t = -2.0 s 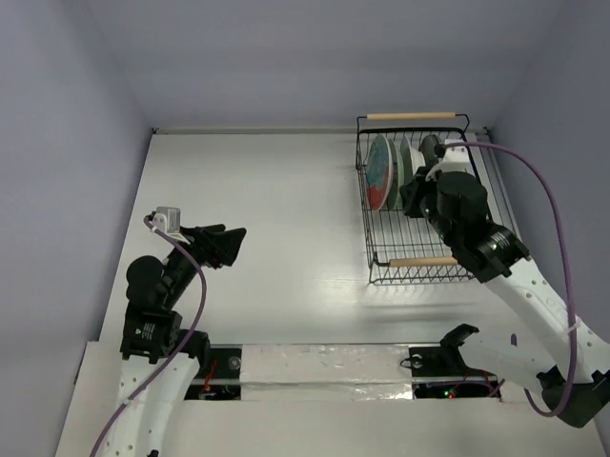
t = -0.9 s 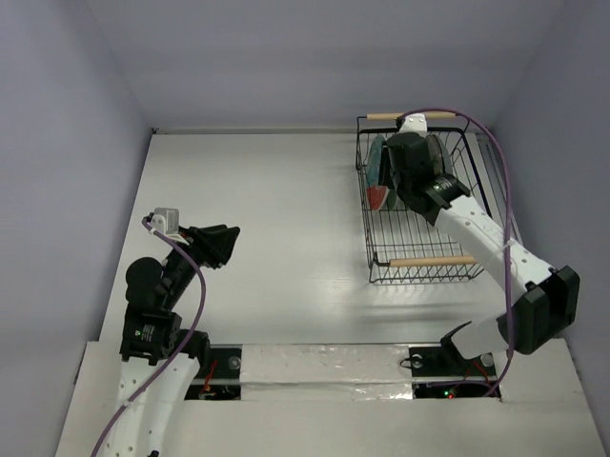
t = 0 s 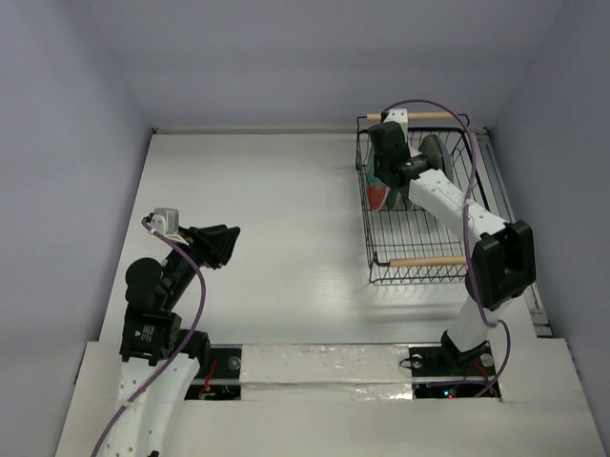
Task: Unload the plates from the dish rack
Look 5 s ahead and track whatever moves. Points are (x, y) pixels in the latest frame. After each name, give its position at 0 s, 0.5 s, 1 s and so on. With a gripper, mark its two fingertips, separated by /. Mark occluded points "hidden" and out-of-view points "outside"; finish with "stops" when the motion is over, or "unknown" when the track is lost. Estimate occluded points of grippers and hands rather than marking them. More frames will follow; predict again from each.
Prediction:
red and teal plate: (378, 172) (379, 172) (383, 173) (380, 153) (364, 133) (269, 195) (245, 213) (248, 217) stops
left gripper: (227, 226)/(239, 228) (225, 226)/(239, 228) (225, 226)/(239, 228) (225, 226)/(239, 228) (224, 226)/(238, 228) (217, 226)/(232, 228) stops
right gripper: (376, 170)/(387, 169) (378, 170)/(384, 169) (382, 170)/(387, 169) (389, 152)/(393, 152) (394, 134)/(398, 136) (294, 185)/(298, 188) (266, 201)/(270, 204) (269, 209)/(273, 212) (275, 206)/(283, 213) (316, 174)/(323, 183) (384, 164)/(395, 167)

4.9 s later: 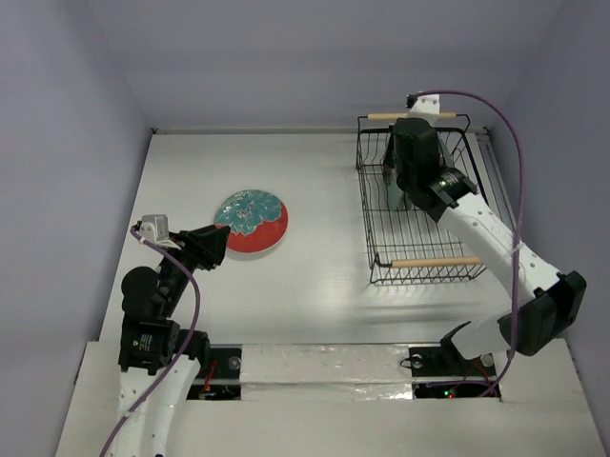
mint green plate with flower: (393, 174) (393, 174) (394, 175) (398, 156) (371, 135) (308, 166) (265, 207) (252, 217) (250, 220) stops
right gripper: (384, 162)/(395, 165) (384, 172)/(395, 173) (385, 175)/(393, 175) (396, 158)/(401, 158) (387, 141)/(391, 143) (331, 168)/(335, 171) (286, 204)/(290, 206) (272, 212)/(277, 215) (271, 216)/(280, 219) (291, 200)/(296, 208) (385, 157)/(395, 161)

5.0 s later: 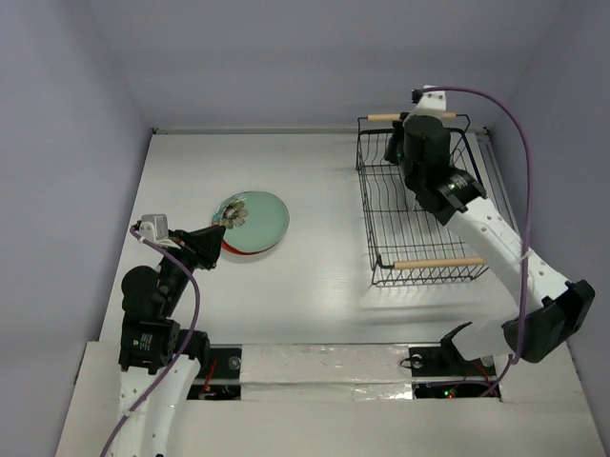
white deep plate with pale blue rim: (412, 173) (412, 173) (414, 174) (421, 168) (366, 164) (286, 185) (249, 210) (246, 214) stops
right gripper: (385, 157)/(396, 161) (394, 173)/(407, 174) (400, 171)/(409, 172) (414, 165)/(420, 165) (378, 162)/(382, 164) (311, 181)/(314, 184) (273, 204)/(277, 207) (268, 208)/(274, 211) (293, 197)/(299, 207) (335, 180)/(338, 198) (432, 170)/(423, 187)

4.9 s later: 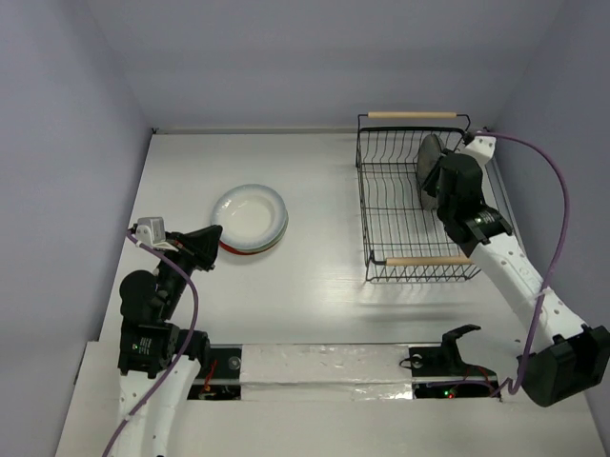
grey reindeer plate: (430, 172) (430, 172) (430, 166) (430, 163) (430, 163) (430, 163) (430, 163) (429, 162) (430, 148) (403, 133) (325, 160)
right gripper: (432, 169)/(423, 187) (433, 173)/(424, 189) (433, 171)/(425, 186) (433, 168)/(425, 182) (432, 163)/(424, 177) (432, 166)/(422, 174) (431, 170)/(421, 172) (426, 171)/(419, 172) (430, 165)/(426, 167) (417, 158)/(416, 161) (348, 176)/(351, 179)

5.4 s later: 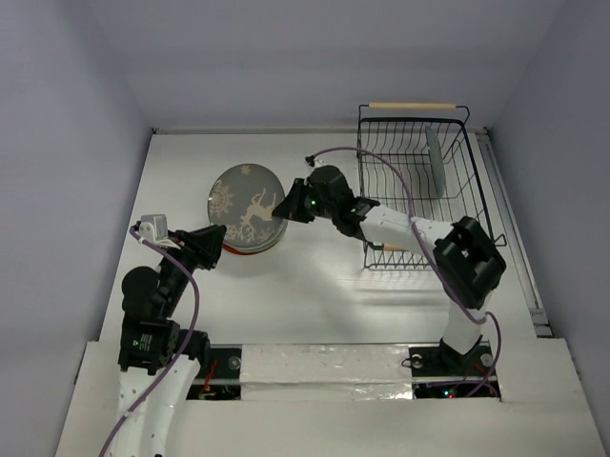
grey reindeer plate: (248, 205) (243, 202) (247, 211) (250, 214) (254, 215) stops
right gripper: (272, 212)/(275, 215) (266, 212)/(270, 215) (268, 220)/(272, 223) (266, 218)/(275, 223) (271, 220)/(285, 225) (282, 216)/(294, 224) (322, 195)/(335, 205) (410, 164)/(427, 171) (400, 164)/(419, 168) (397, 165)/(411, 167) (404, 169)/(410, 170)

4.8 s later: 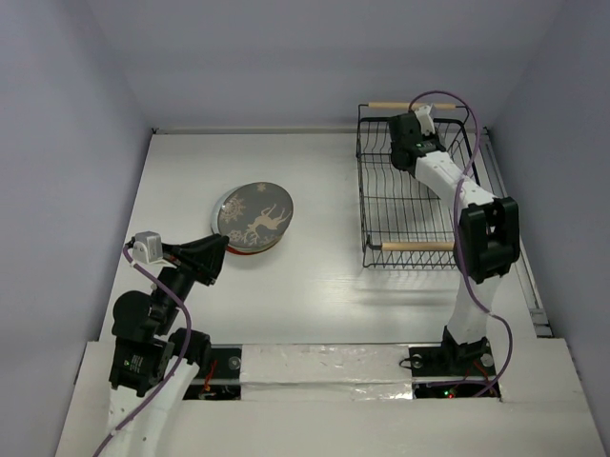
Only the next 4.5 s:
white plate with dark floral rim: hidden hidden (383, 119) (310, 164) (265, 198) (257, 206) stops
left gripper: (219, 233)/(229, 236) (220, 233)/(230, 236) (221, 233)/(230, 235) (220, 231)/(229, 233) (219, 229)/(228, 231) (218, 228)/(228, 230) (218, 228)/(229, 230) (218, 228)/(229, 230) (214, 228)/(233, 230) (203, 228)/(233, 229)
right gripper: (400, 166)/(407, 167) (406, 165)/(412, 166) (407, 148)/(412, 152) (338, 176)/(342, 179) (294, 203)/(298, 206) (283, 208)/(287, 211) (275, 210)/(287, 214) (280, 212)/(295, 216) (321, 192)/(344, 212) (431, 189)/(455, 186)

